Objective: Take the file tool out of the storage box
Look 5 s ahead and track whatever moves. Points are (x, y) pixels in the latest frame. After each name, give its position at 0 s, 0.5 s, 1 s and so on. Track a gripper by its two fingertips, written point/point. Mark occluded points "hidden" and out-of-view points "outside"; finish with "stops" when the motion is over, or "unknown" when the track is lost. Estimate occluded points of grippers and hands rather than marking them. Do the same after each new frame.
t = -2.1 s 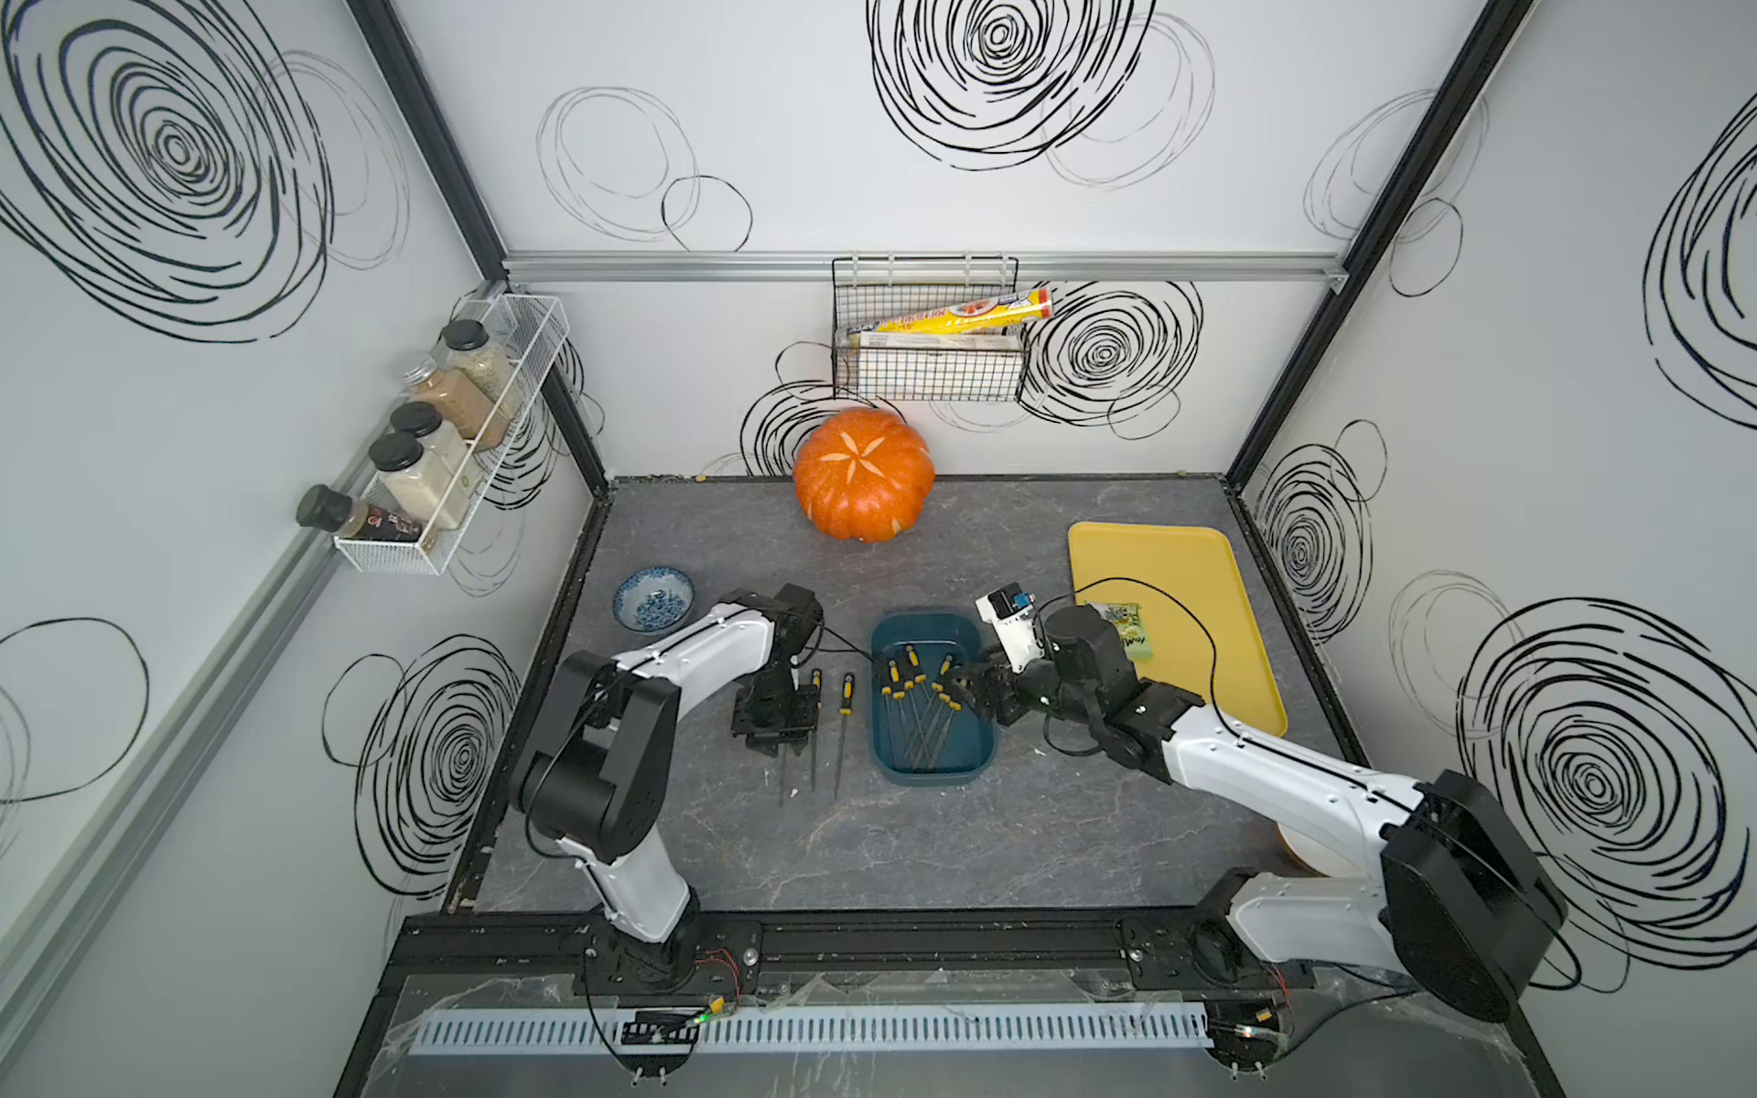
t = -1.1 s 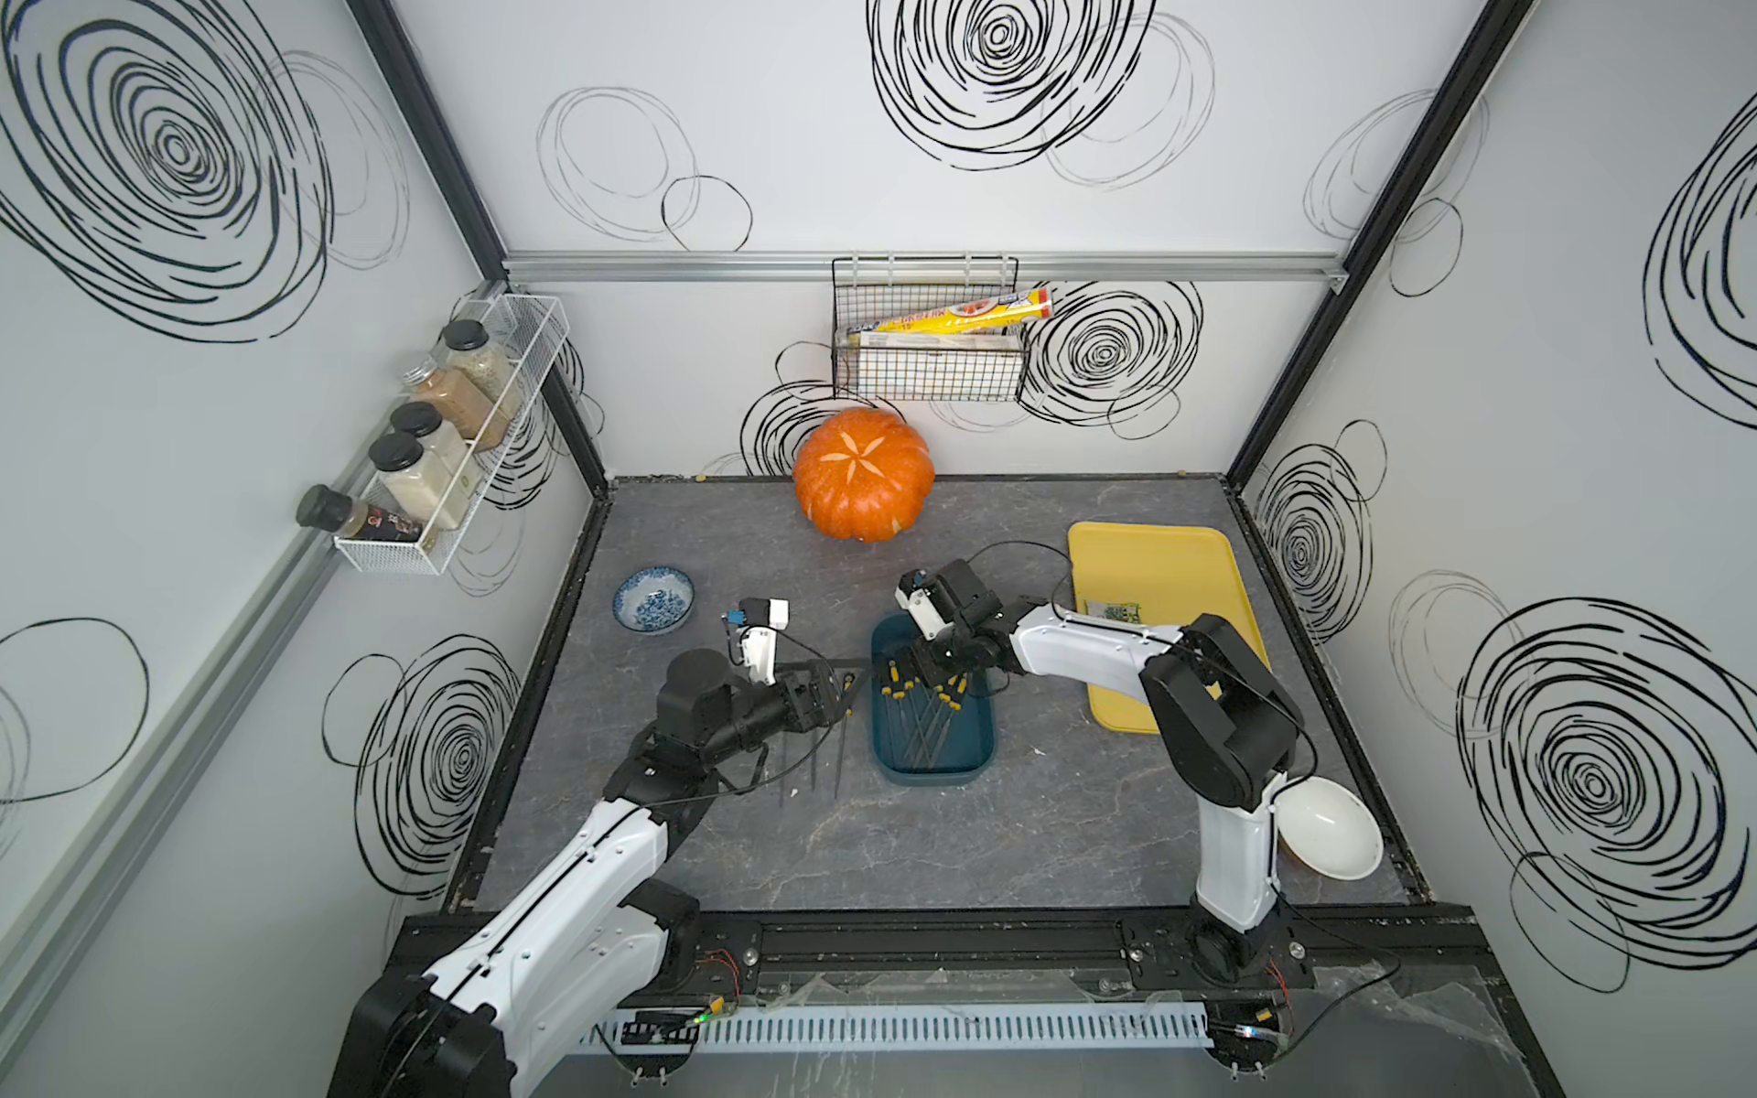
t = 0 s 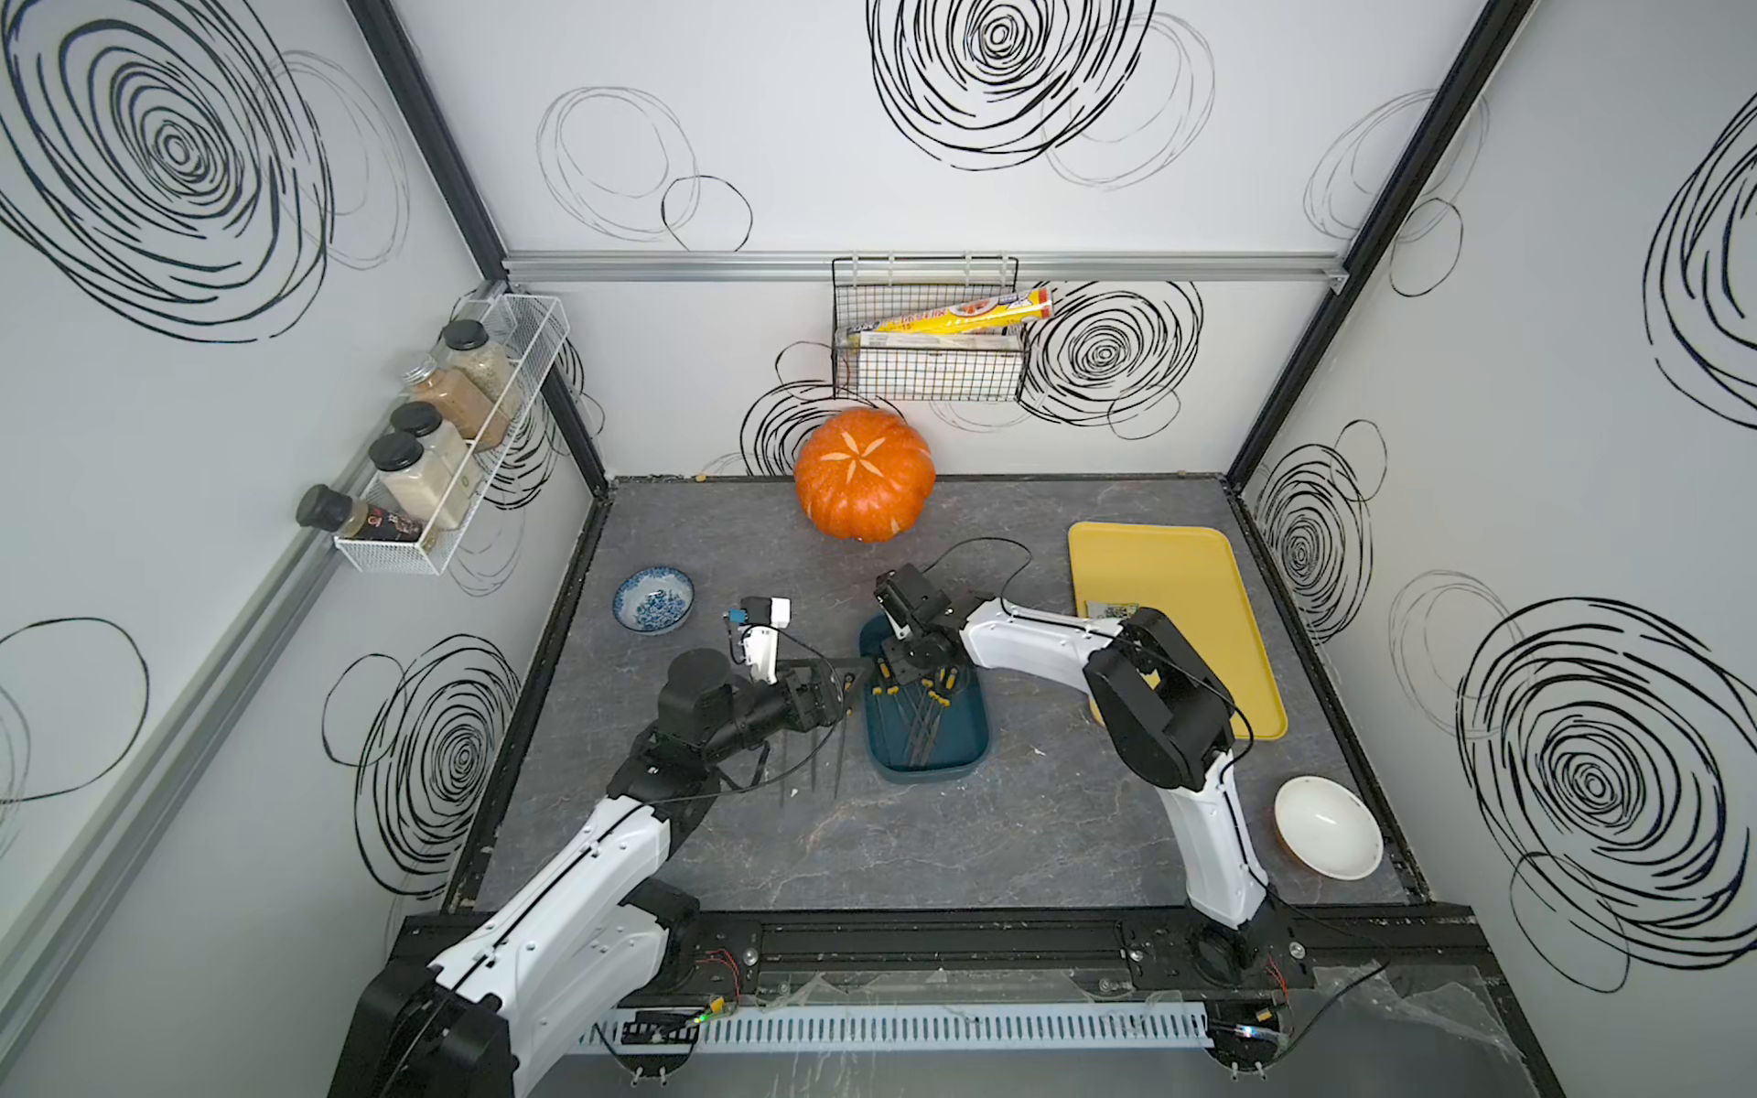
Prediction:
file with black-yellow handle: (912, 711) (909, 708) (900, 673) (895, 653) (881, 651) (881, 655) (872, 654) (825, 685) (769, 725) (753, 744) (758, 755)
robot's left gripper: (832, 663)/(871, 663) (834, 665)/(871, 665) (840, 667)/(876, 669) (866, 686)/(895, 689) (890, 696)/(916, 704) (909, 702)/(912, 703) (900, 701)/(904, 702) (837, 698)/(842, 698) (764, 768)/(770, 768) (749, 775)/(754, 775) (751, 784)/(757, 783)
robot's right gripper: (902, 663)/(915, 657) (908, 664)/(917, 660) (896, 627)/(905, 623) (897, 611)/(904, 608) (875, 610)/(878, 608) (882, 618)/(884, 616) (878, 644)/(892, 631) (927, 630)/(970, 601) (946, 661)/(995, 631) stops

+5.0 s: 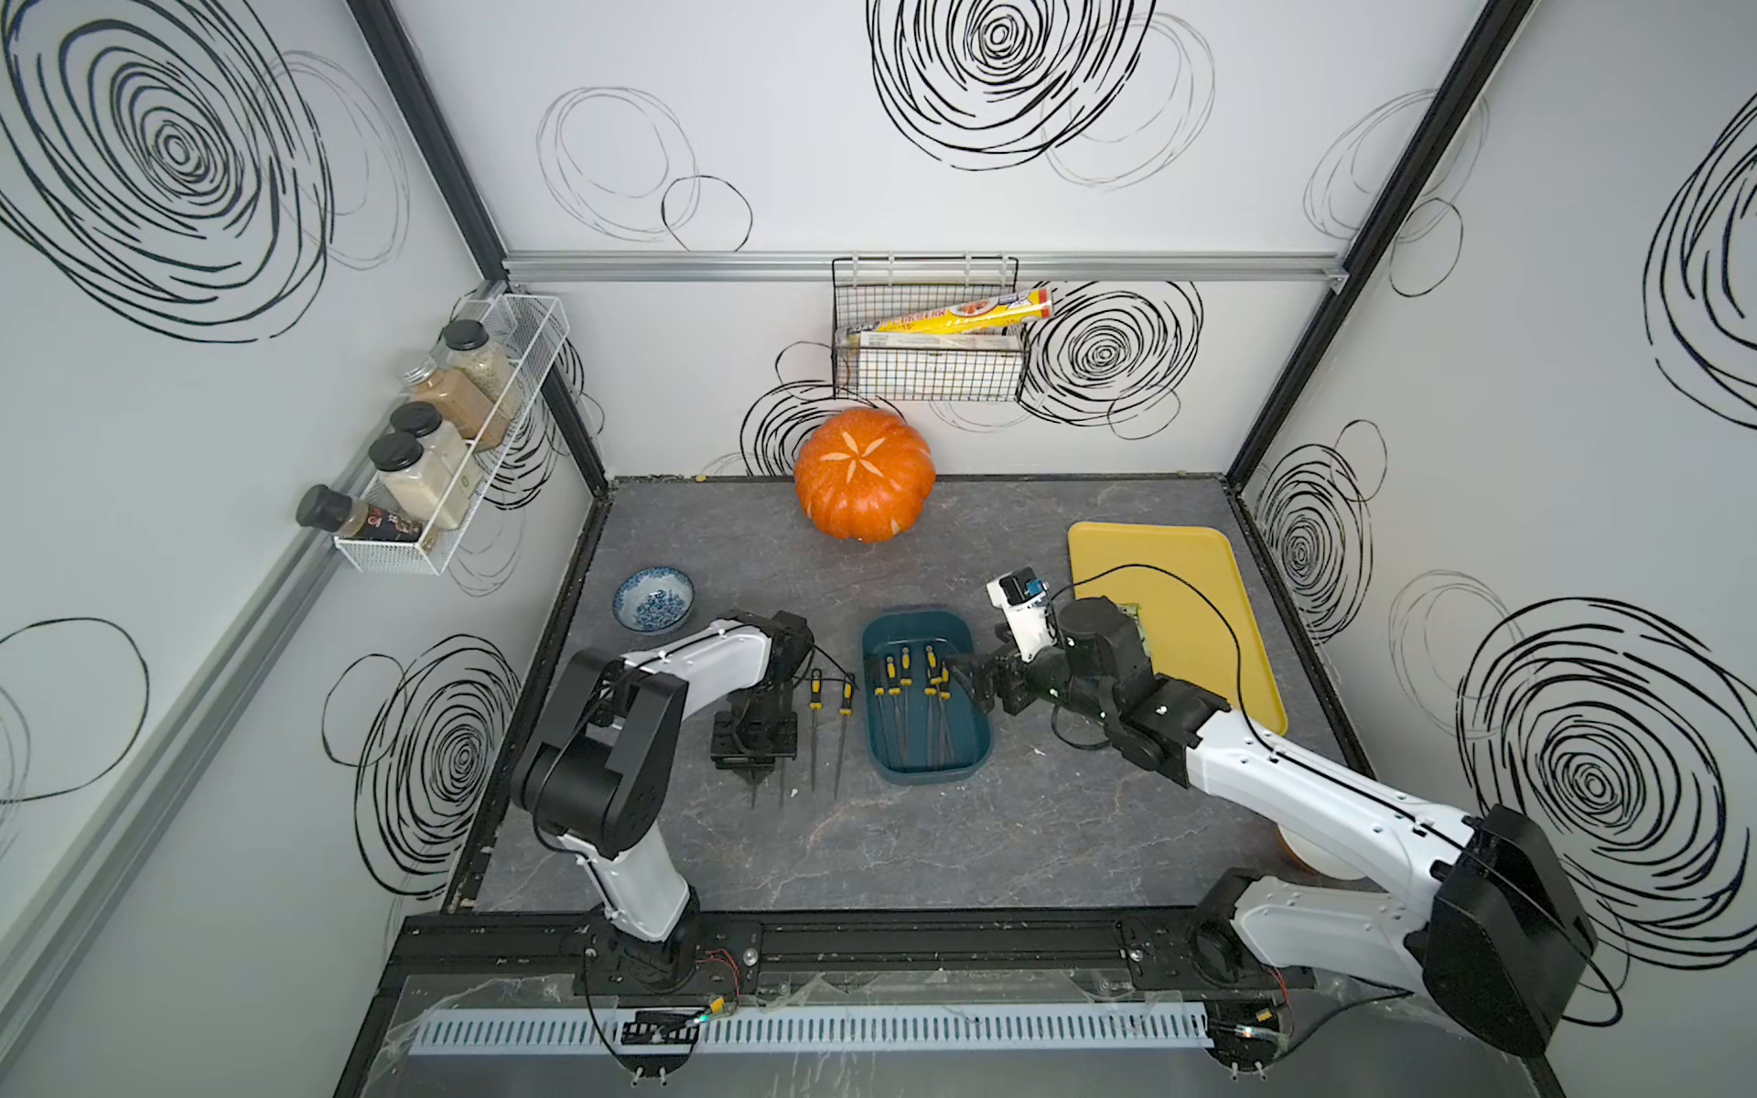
file with black-yellow handle: (931, 705) (931, 705) (931, 705) (931, 705) (931, 705) (944, 703) (917, 653) (915, 651) (896, 646) (899, 654) (882, 659)
robot's left gripper: (751, 784)/(757, 783) (749, 782)/(761, 782) (758, 713)/(802, 705) (799, 677)/(834, 662) (811, 660)/(842, 649) (813, 663)/(844, 652) (847, 666)/(869, 664) (871, 684)/(893, 685) (906, 700)/(930, 706) (922, 706)/(925, 707) (905, 699)/(910, 699)
robot's right gripper: (946, 662)/(994, 631) (944, 665)/(992, 635) (933, 669)/(967, 650) (913, 652)/(945, 637) (922, 662)/(945, 651) (924, 664)/(936, 659) (901, 611)/(911, 607) (903, 621)/(912, 618) (882, 611)/(886, 610) (889, 619)/(893, 618) (895, 643)/(918, 629)

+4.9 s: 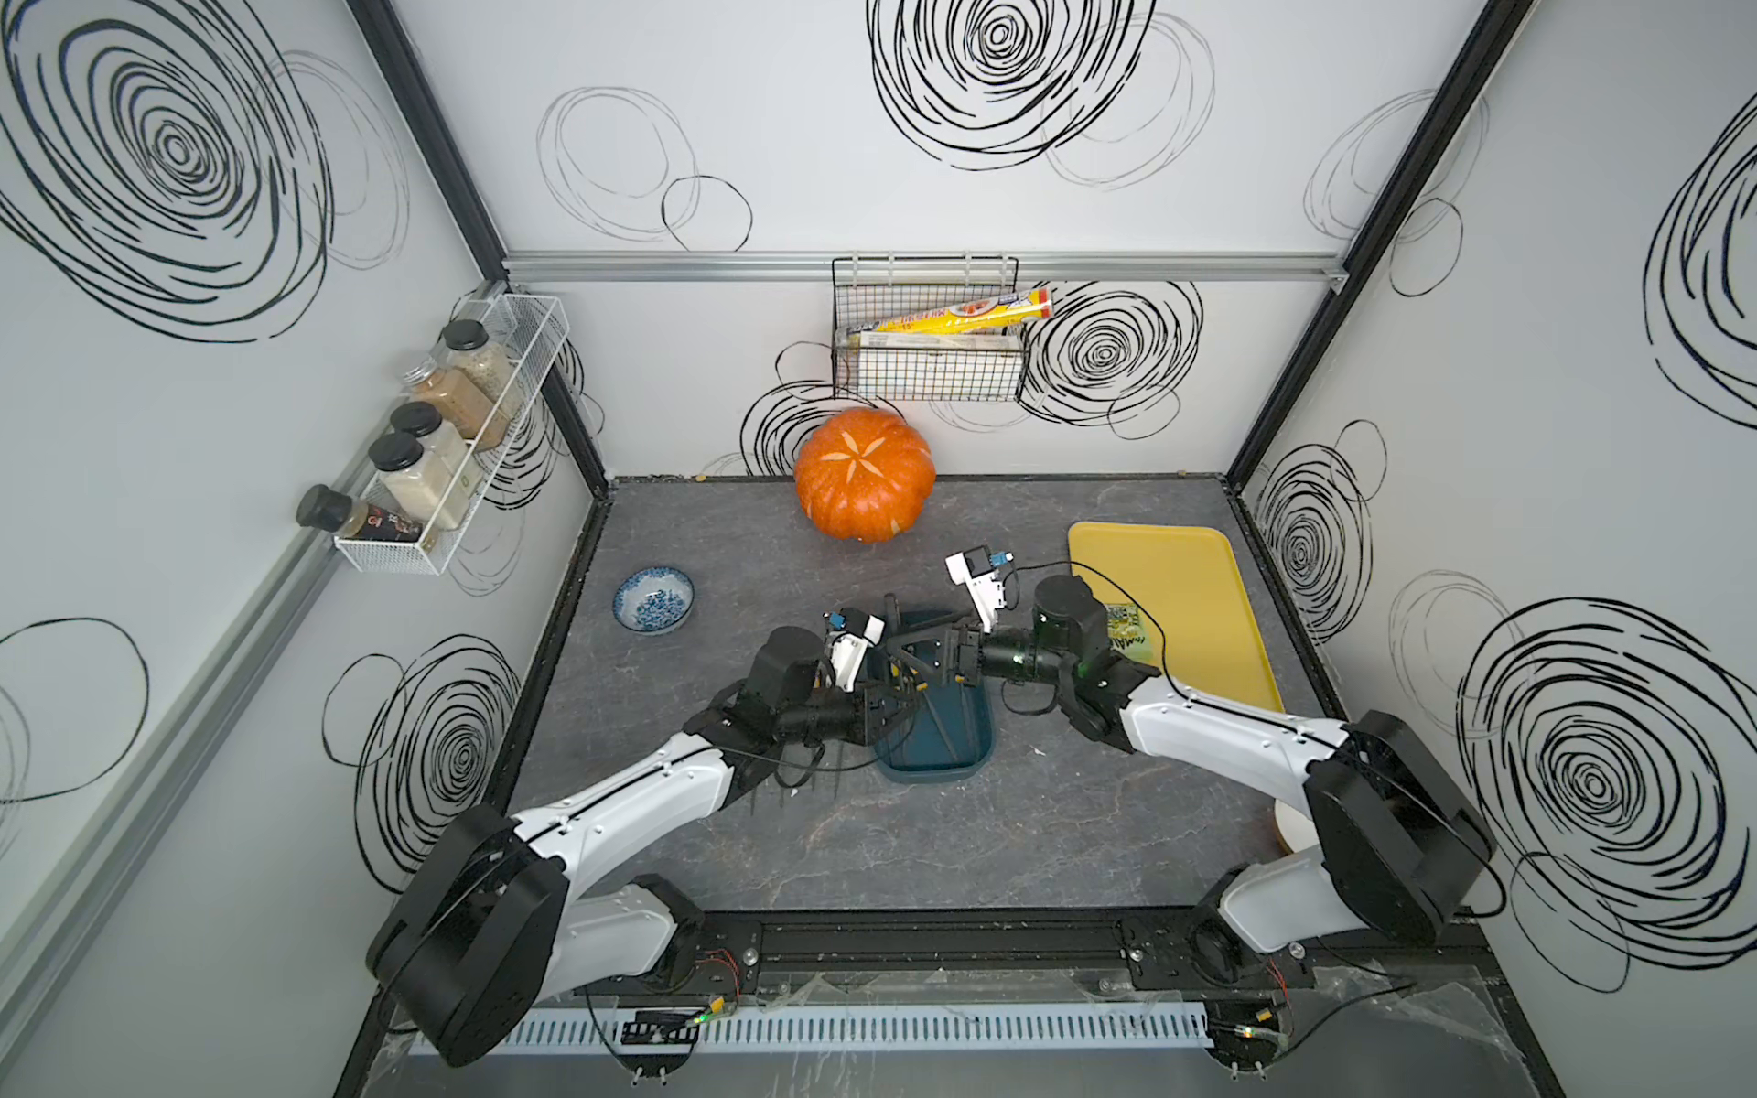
file with black-yellow handle: (889, 659) (831, 662) (733, 714) (728, 748) (725, 759) (725, 760) (725, 760) (725, 760) (725, 760) hidden hidden
robot's left gripper: (913, 703)/(917, 704) (843, 708)/(849, 708) (738, 747)/(744, 746) (725, 786)/(732, 785) (722, 786)/(728, 786) (720, 787)/(728, 787) (716, 786)/(730, 786) (816, 637)/(858, 629) (889, 664)/(918, 660) (906, 662)/(933, 659) (907, 659)/(932, 656)
robot's right gripper: (891, 643)/(911, 630) (949, 640)/(991, 612) (983, 637)/(1037, 611) (985, 634)/(1041, 610) (984, 636)/(1040, 612) (983, 637)/(1039, 613) (983, 638)/(1038, 614) (994, 643)/(1050, 618) (1014, 652)/(1069, 631) stops

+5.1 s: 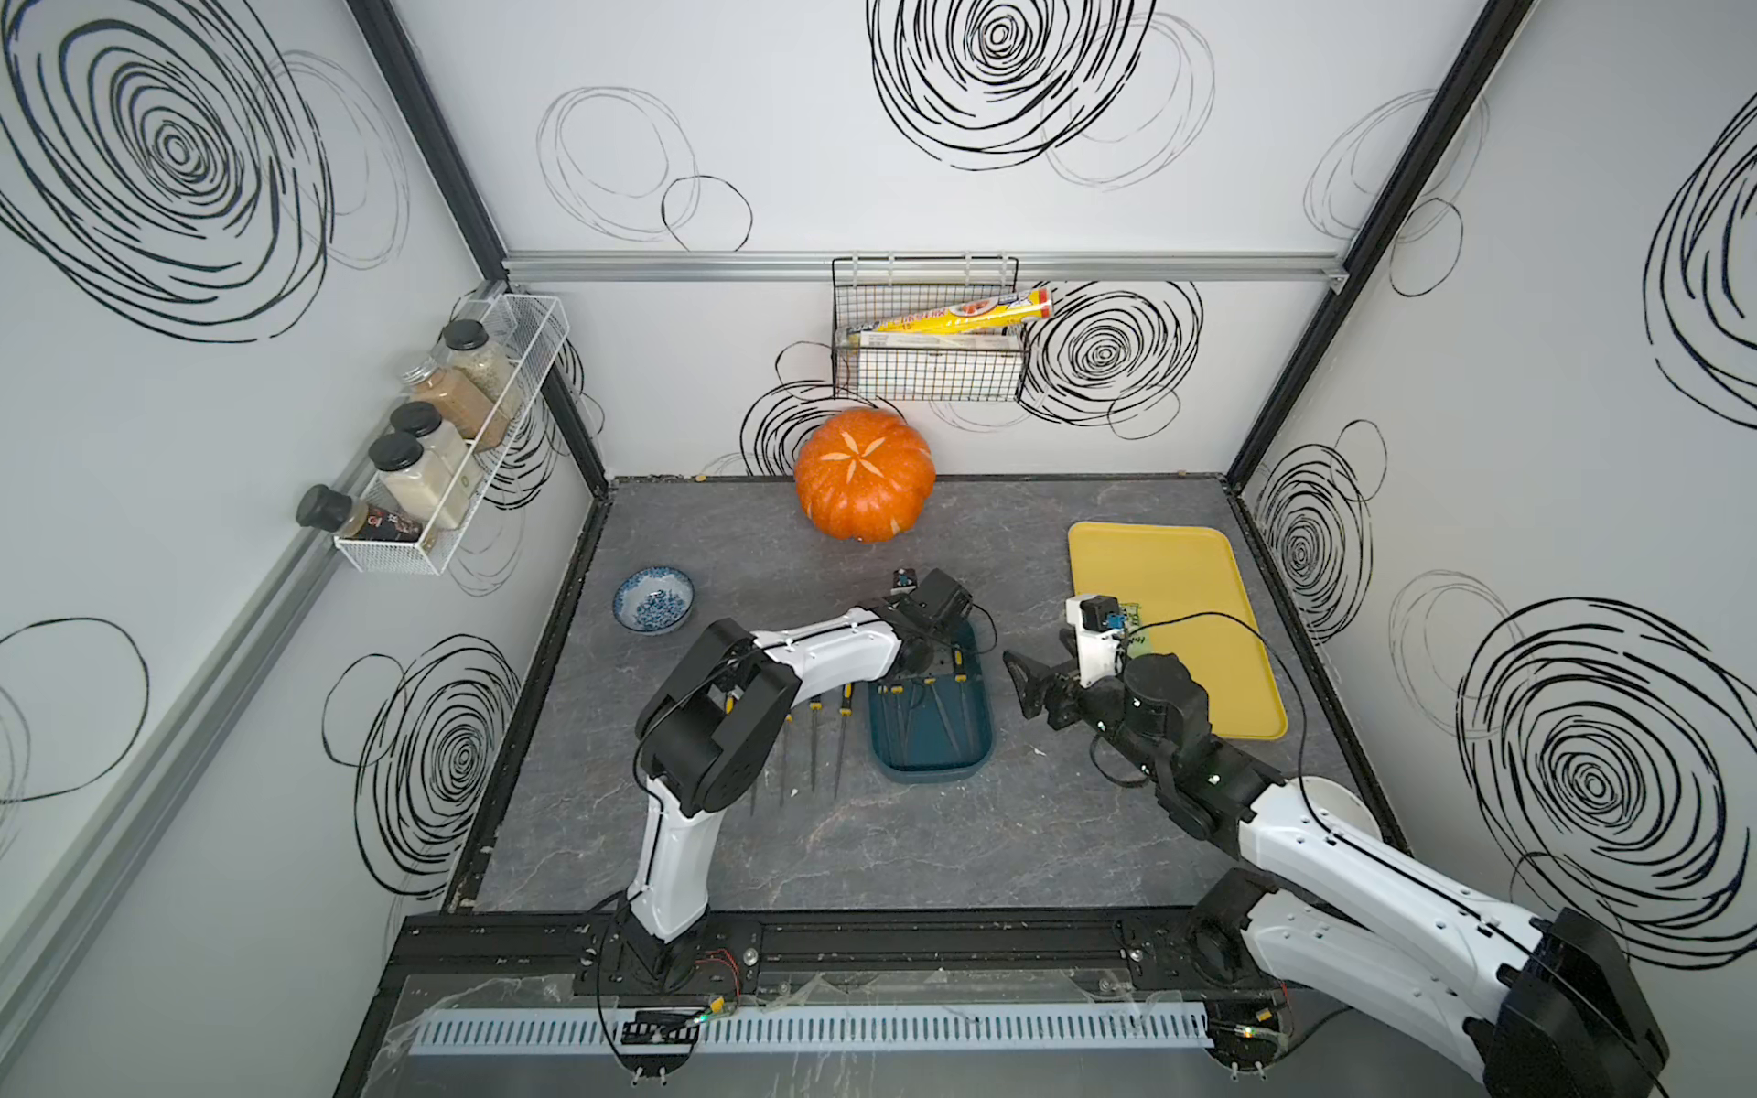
file with black-yellow handle: (928, 700) (920, 703) (917, 673) (907, 674) (908, 677) (912, 678) (916, 678) (981, 660) (1013, 701) (1013, 736) (1007, 741)
robot's left gripper: (907, 660)/(931, 657) (912, 659)/(925, 657) (927, 598)/(939, 596) (900, 595)/(911, 594) (913, 615)/(924, 616) (921, 623)/(931, 624) (915, 625)/(934, 627) (882, 621)/(939, 624) (890, 629)/(945, 633) (899, 633)/(955, 638) (903, 639)/(959, 643)
robot's right gripper: (1005, 654)/(1059, 634) (1004, 655)/(1058, 636) (1000, 659)/(1054, 639) (944, 714)/(971, 676) (914, 731)/(927, 701) (905, 722)/(910, 709) (910, 718)/(912, 716) (976, 699)/(978, 698) (1023, 722)/(1025, 722) (1012, 762)/(1014, 762) (1006, 767)/(1008, 767)

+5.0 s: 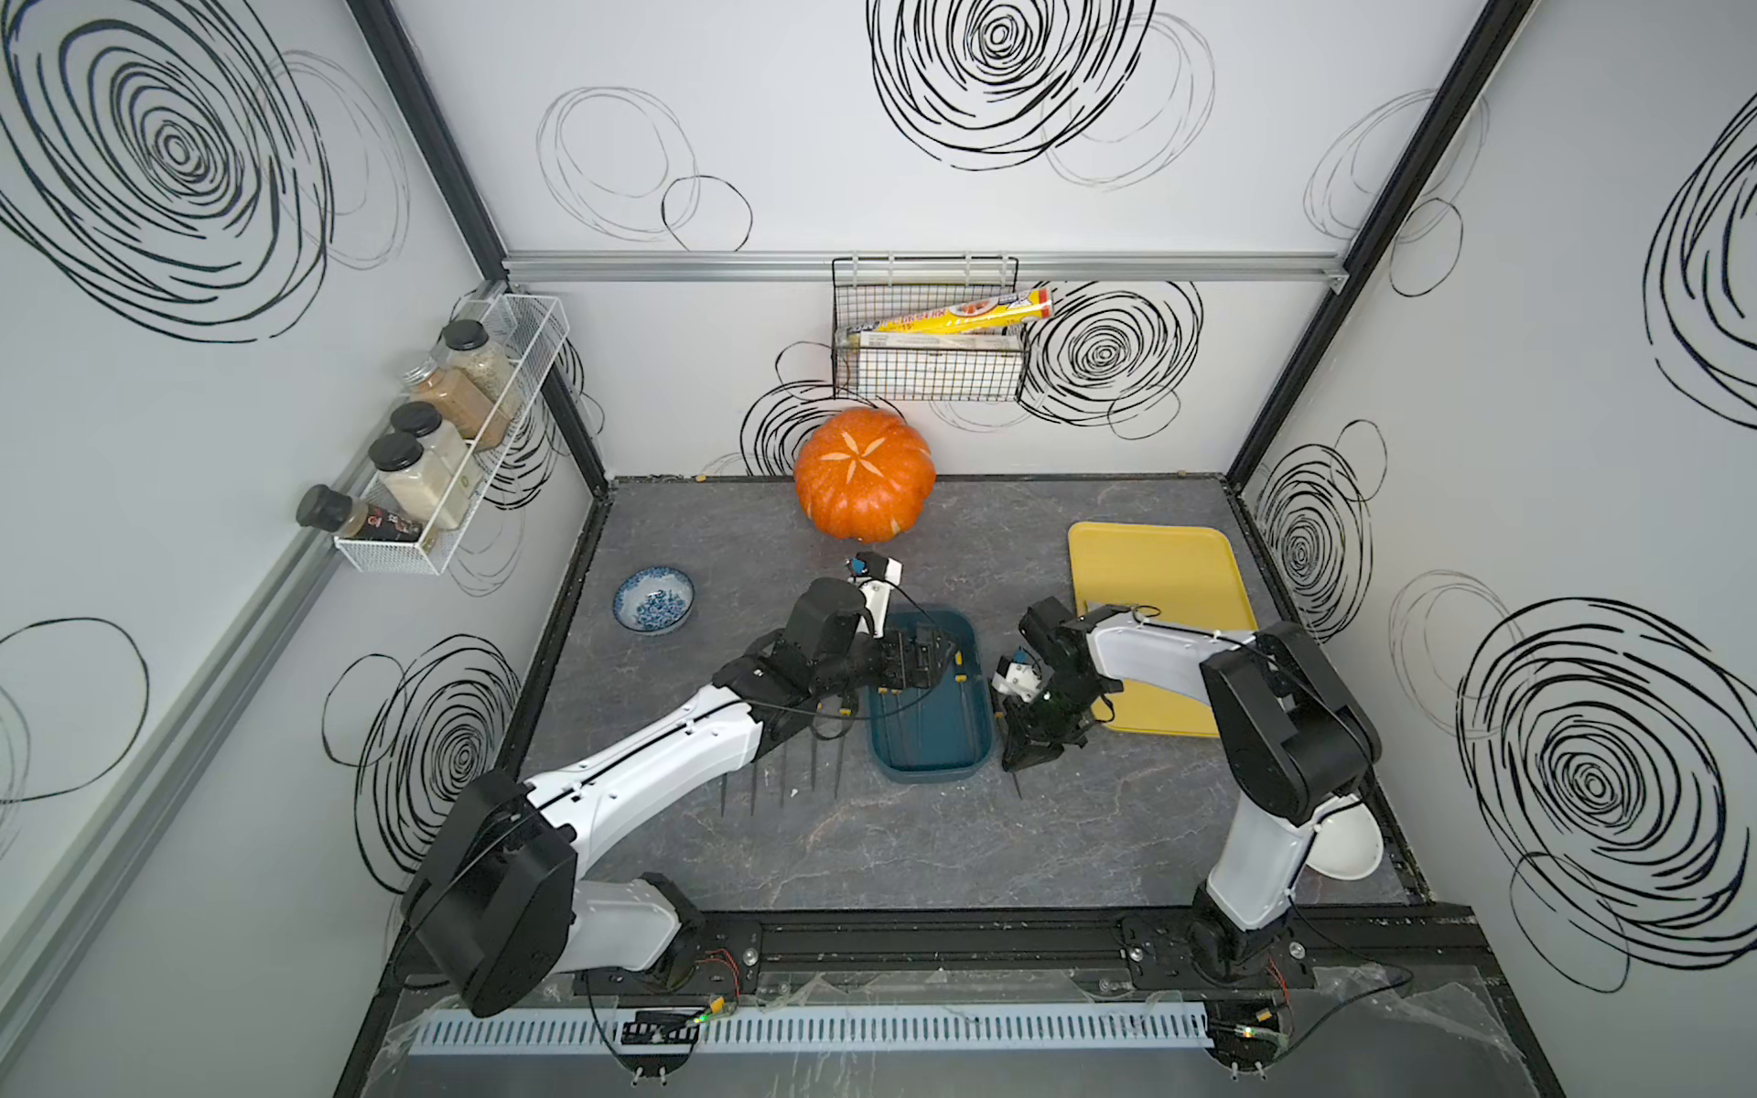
file with black-yellow handle: (900, 700) (900, 700) (900, 700) (900, 700) (900, 700) (906, 700) (920, 686) (935, 700) (953, 712) stops
robot's left gripper: (903, 639)/(959, 643) (906, 649)/(962, 652) (909, 663)/(951, 667) (909, 654)/(938, 657) (913, 650)/(927, 652) (917, 657)/(929, 659) (928, 609)/(940, 610) (949, 635)/(959, 637) (974, 656)/(984, 659) stops
robot's right gripper: (1006, 767)/(1008, 767) (992, 764)/(999, 765) (995, 748)/(1004, 749) (1020, 705)/(1029, 704) (1028, 704)/(1037, 702) (1029, 700)/(1038, 698) (1020, 714)/(1035, 710) (1005, 753)/(1015, 749) (957, 756)/(975, 749) (965, 741)/(979, 729) (948, 753)/(957, 746)

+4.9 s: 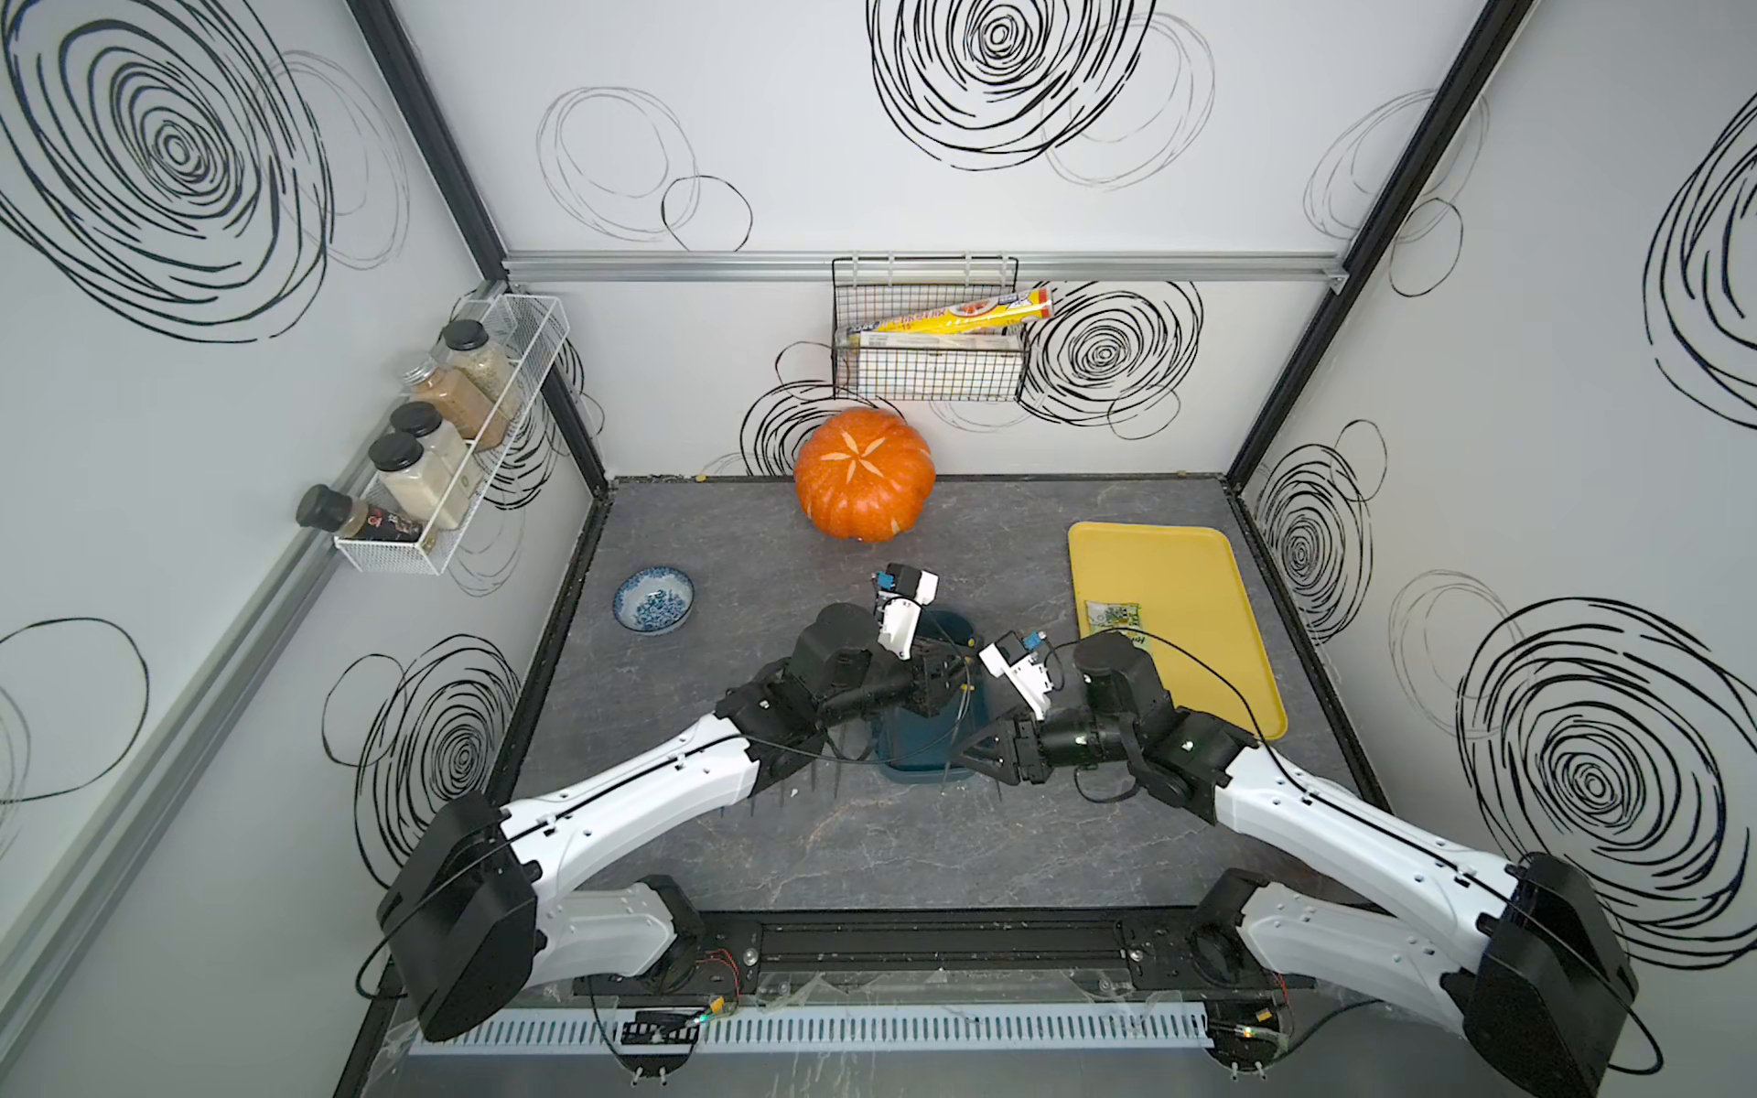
file with black-yellow handle: (964, 711) (965, 701) (966, 691) (989, 675) (1032, 653) (1038, 727) (1027, 760) stops
robot's left gripper: (970, 654)/(981, 657) (970, 656)/(981, 659) (962, 651)/(981, 656) (894, 623)/(951, 629) (867, 621)/(920, 621) (872, 632)/(924, 630) (878, 638)/(929, 636) (878, 638)/(930, 636) (881, 638)/(932, 636) (883, 640)/(937, 637) (900, 656)/(950, 660)
robot's right gripper: (949, 756)/(961, 747) (945, 748)/(951, 744) (947, 741)/(949, 740) (985, 715)/(987, 714) (1016, 692)/(1018, 691) (1043, 758)/(1045, 758) (1032, 786)/(1034, 786) (1021, 780)/(1023, 779) (1018, 776)/(1025, 775) (1014, 765)/(1030, 763) (1032, 712)/(1051, 709)

